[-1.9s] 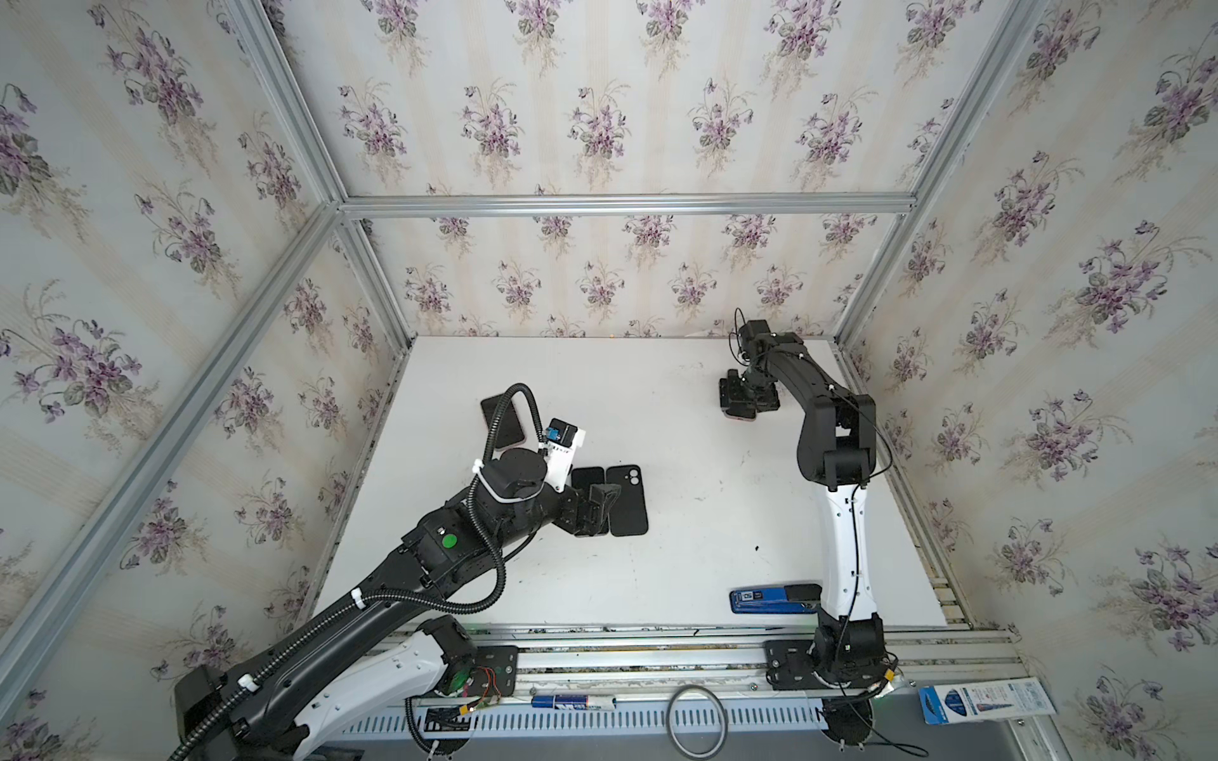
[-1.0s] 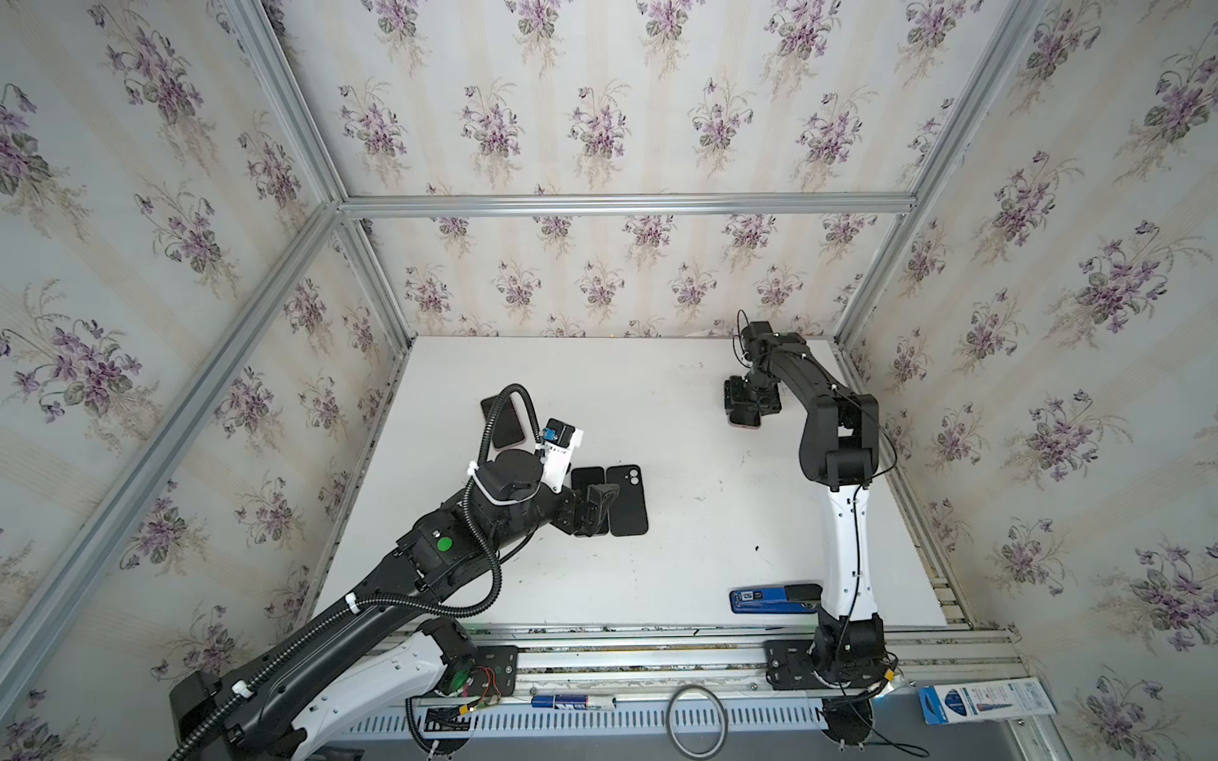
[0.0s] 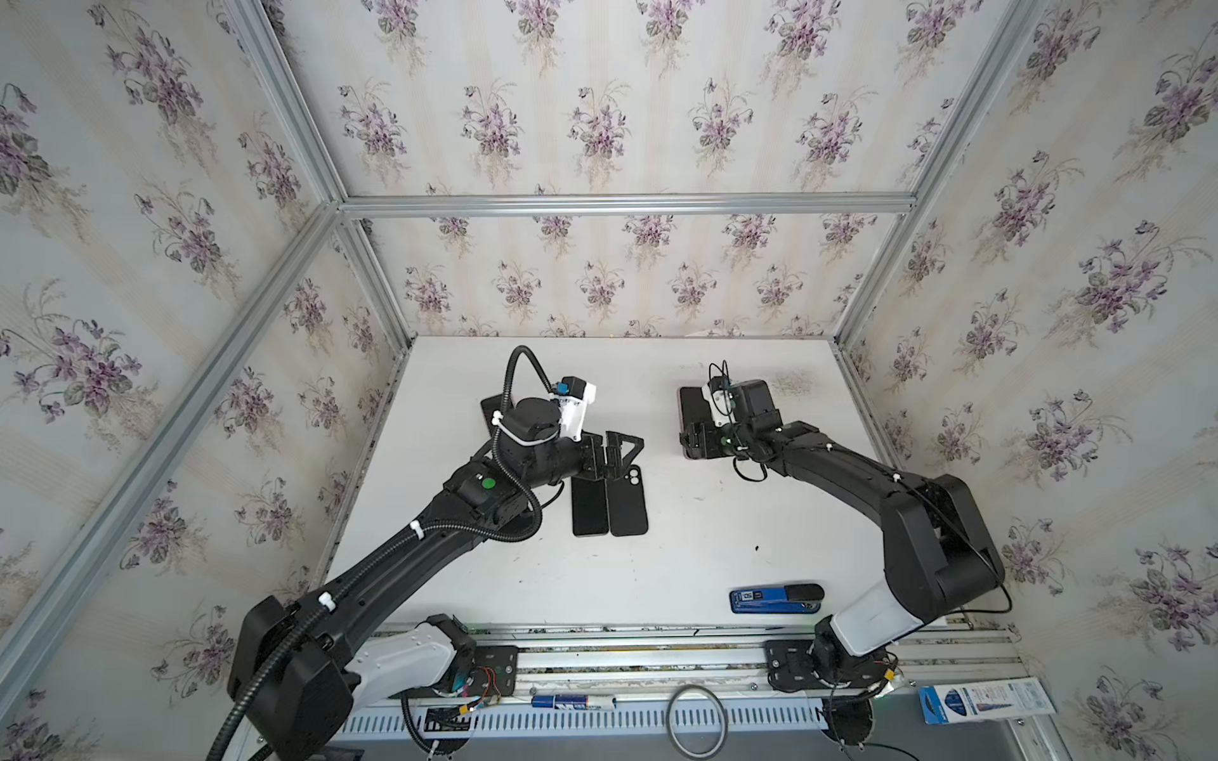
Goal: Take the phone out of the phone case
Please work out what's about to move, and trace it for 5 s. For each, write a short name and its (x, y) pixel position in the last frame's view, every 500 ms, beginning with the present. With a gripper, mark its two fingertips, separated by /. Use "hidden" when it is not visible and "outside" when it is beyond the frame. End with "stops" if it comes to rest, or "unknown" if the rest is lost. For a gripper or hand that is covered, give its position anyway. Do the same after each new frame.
black smartphone: (697, 420) (660, 445) (653, 454) (644, 458) (630, 444) (617, 430) (619, 421) (616, 416) (614, 414) (617, 416) (625, 421)
pink phone case: (697, 420) (660, 445) (653, 454) (644, 458) (630, 444) (617, 430) (619, 421) (616, 416) (614, 414) (617, 416) (625, 421)
robot's left gripper: (602, 439)/(641, 443) (610, 435)/(647, 433) (620, 439)/(642, 436) (630, 442)/(637, 441) (631, 440)/(634, 440) (595, 413)/(598, 413) (587, 403)/(589, 403) (585, 402)/(587, 402) (582, 402)/(584, 402) (584, 397)/(586, 396) (596, 400)/(597, 399)
robot's right gripper: (683, 437)/(712, 434) (649, 469)/(677, 455) (638, 485)/(665, 467) (635, 488)/(662, 470) (634, 489)/(661, 469) (647, 502)/(676, 481) (627, 491)/(635, 476) (628, 474)/(628, 465) (625, 463)/(624, 460) (623, 466)/(622, 464) (623, 477)/(623, 476)

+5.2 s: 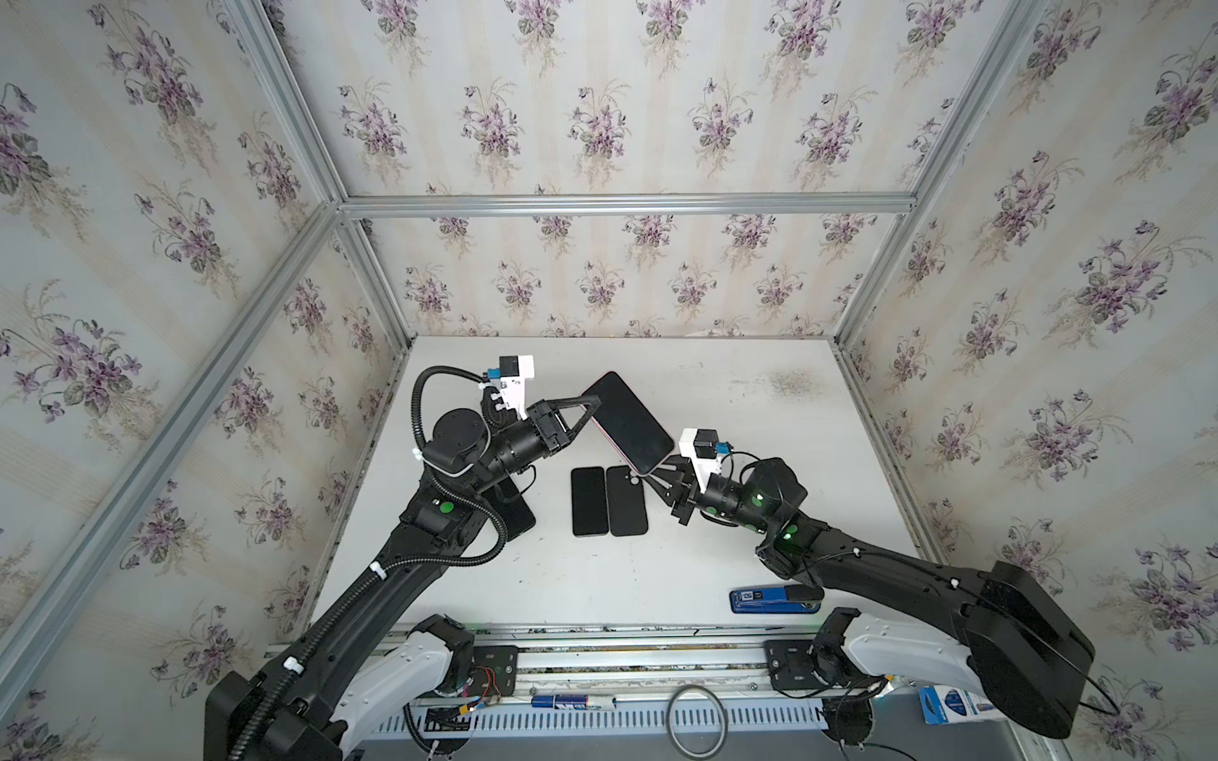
black smartphone: (628, 422) (625, 441) (622, 460) (622, 478) (625, 486) (627, 489) (632, 489) (638, 485) (640, 480) (635, 472) (631, 464)
pink phone case: (628, 422) (625, 441) (622, 460) (622, 478) (625, 484) (627, 487) (632, 487) (638, 483) (640, 478) (635, 471) (631, 464)
robot's left gripper: (597, 401)/(598, 400) (595, 402)/(596, 401) (605, 425)/(607, 428) (609, 455)/(610, 460) (612, 460)/(613, 465) (614, 461)/(614, 467) (623, 467)/(623, 472) (634, 458)/(635, 463) (639, 452)/(639, 456) (625, 435)/(626, 438) (617, 434)/(619, 437)
robot's right gripper: (632, 467)/(635, 460) (660, 484)/(681, 455) (661, 509)/(673, 473) (649, 528)/(650, 502) (646, 529)/(645, 510) (643, 524)/(642, 510) (645, 529)/(644, 523) (645, 515)/(645, 509) (649, 494)/(649, 484) (673, 458)/(697, 429) (662, 482)/(678, 457)

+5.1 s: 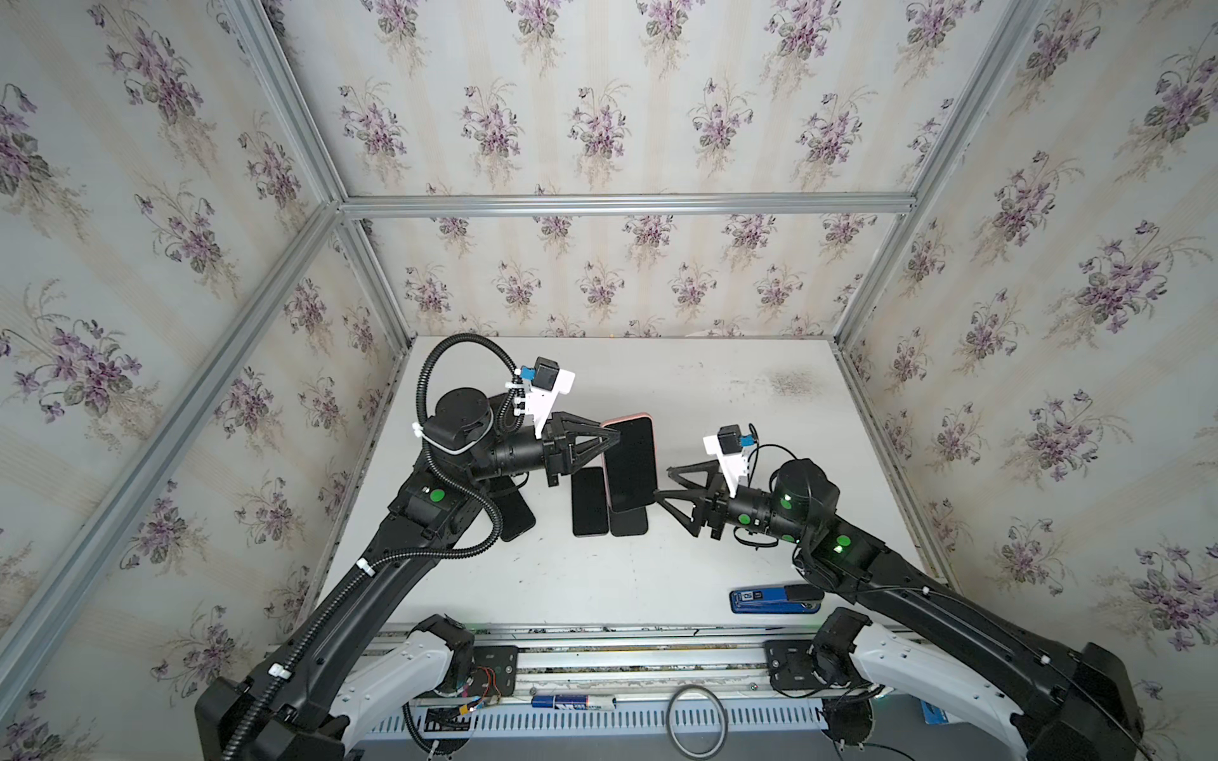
black smartphone: (630, 462) (633, 459) (635, 459) (637, 457) (639, 454) (642, 446) (643, 436) (642, 427) (644, 440) (645, 447) (651, 455)
pink phone case: (630, 462) (633, 459) (634, 459) (635, 457) (638, 454) (642, 446) (643, 436) (642, 427) (644, 440) (645, 447) (651, 455)
robot's left gripper: (617, 433)/(618, 436) (618, 428)/(620, 431) (620, 429)/(621, 432) (620, 429)/(621, 431) (620, 427)/(621, 430) (624, 416)/(625, 418) (625, 408)/(626, 409) (622, 402)/(623, 403) (625, 414)/(626, 415) (625, 415)/(626, 416) (633, 424)/(634, 425)
robot's right gripper: (653, 496)/(666, 474) (644, 509)/(651, 490) (642, 508)/(649, 489) (636, 504)/(642, 486) (641, 493)/(645, 476) (646, 496)/(646, 477) (654, 489)/(652, 471) (652, 477)/(649, 464) (661, 448)/(657, 437) (666, 456)/(663, 452) (665, 466)/(664, 466)

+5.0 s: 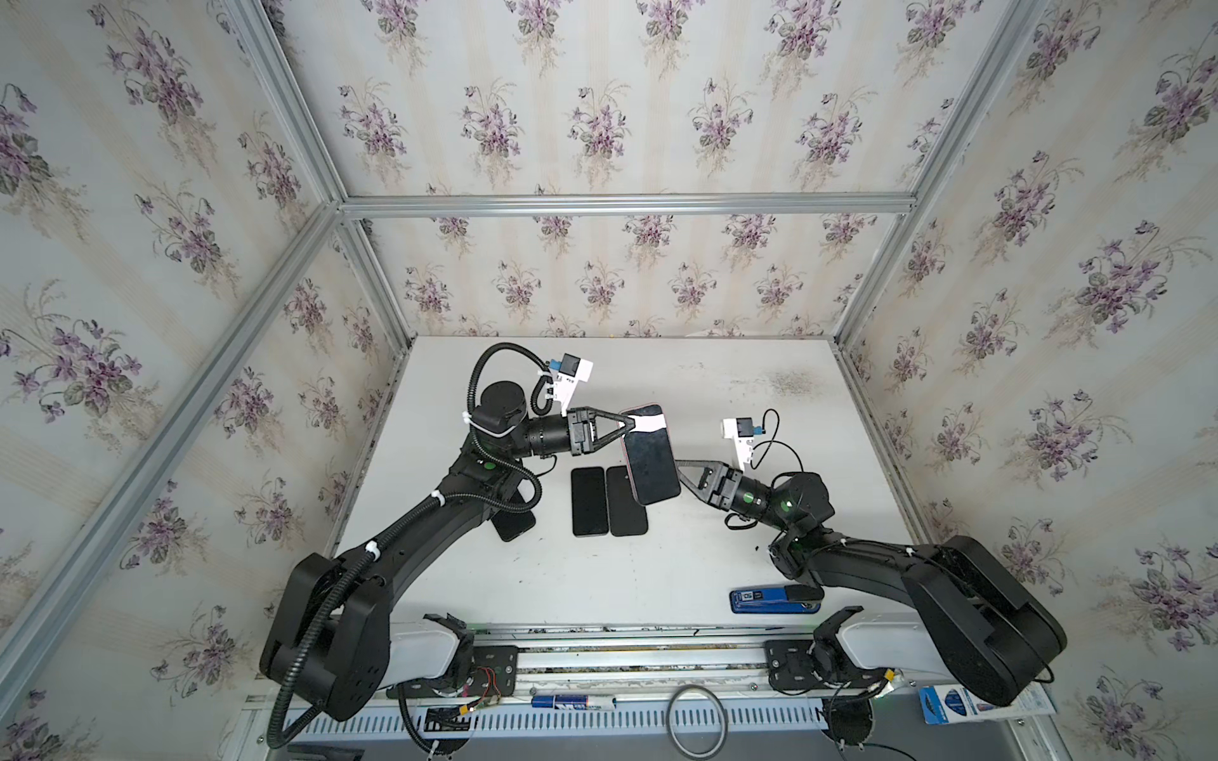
black smartphone: (651, 455) (649, 457) (658, 458) (667, 466) (677, 476) (685, 483) (689, 489) stops
pink phone case: (651, 455) (649, 457) (658, 458) (667, 467) (677, 481) (687, 487) (691, 495) stops
robot's left gripper: (633, 424)/(634, 425) (638, 425)/(639, 425) (648, 426)/(650, 426) (657, 433)/(662, 431) (646, 437)/(665, 430) (644, 427)/(681, 446) (669, 479)/(697, 530) (682, 483)/(708, 534) (684, 482)/(707, 527) (686, 484)/(706, 522) (678, 482)/(698, 517)
robot's right gripper: (665, 466)/(664, 466) (664, 470)/(664, 470) (670, 474)/(670, 474) (682, 482)/(683, 482) (692, 488)/(692, 489) (702, 494)/(702, 494) (703, 498)/(703, 499) (704, 501)/(705, 501) stops

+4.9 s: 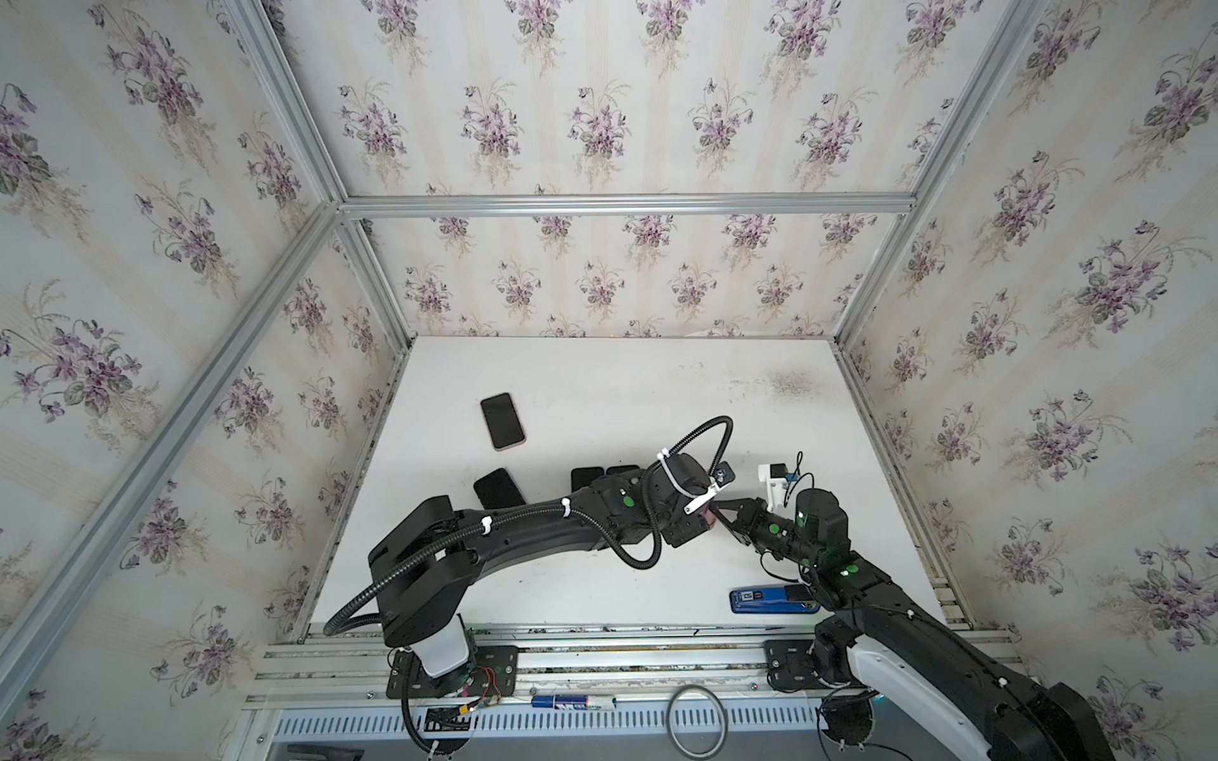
black smartphone: (693, 493) (691, 495) (687, 499) (684, 503) (680, 506) (676, 506) (672, 506) (672, 503) stops
pink phone case: (697, 498) (697, 500) (700, 508) (704, 515) (709, 516) (715, 509) stops
robot's left gripper: (679, 482)/(699, 518) (679, 488)/(695, 515) (686, 494)/(692, 504) (683, 485)/(686, 489) (669, 490)/(671, 494) (677, 496)/(679, 500) (677, 502)/(678, 506) (679, 503)/(680, 508) (680, 508)/(682, 517) (678, 506)/(684, 530) (670, 492)/(686, 536)
robot's right gripper: (707, 507)/(707, 507) (706, 509)/(707, 509) (707, 509)/(707, 510) (710, 524)/(711, 525) (728, 522)/(729, 523) (738, 515)/(739, 516) stops

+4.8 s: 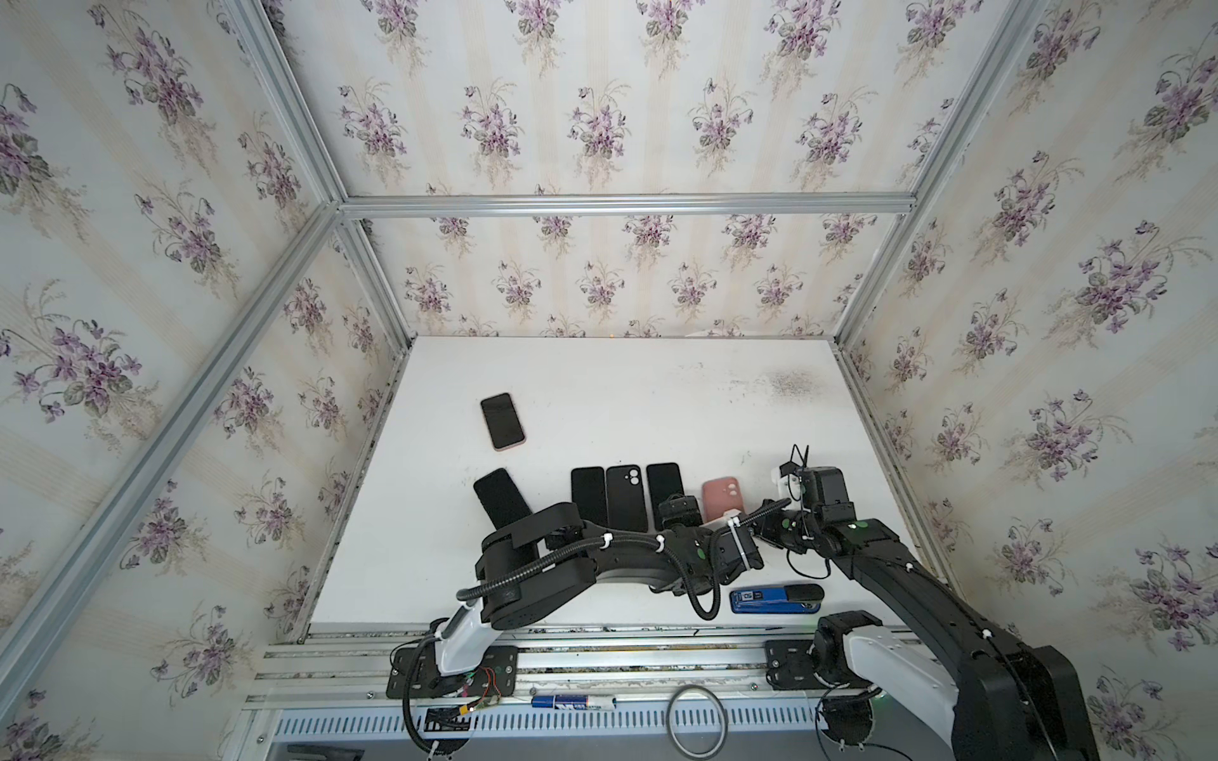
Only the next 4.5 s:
pink phone case: (723, 510) (722, 504) (712, 496) (698, 489) stops
robot's left gripper: (675, 497)/(687, 537) (650, 489)/(678, 533) (601, 490)/(644, 528) (570, 497)/(619, 530) (545, 494)/(597, 516) (504, 495)/(558, 495) (480, 508)/(528, 493) stops
robot's right gripper: (742, 522)/(742, 522) (741, 515)/(742, 515) (733, 503)/(734, 503) (713, 497)/(713, 497) (707, 501)/(707, 501) (692, 499)/(726, 507) (683, 501)/(718, 499) (649, 532)/(684, 519) stops

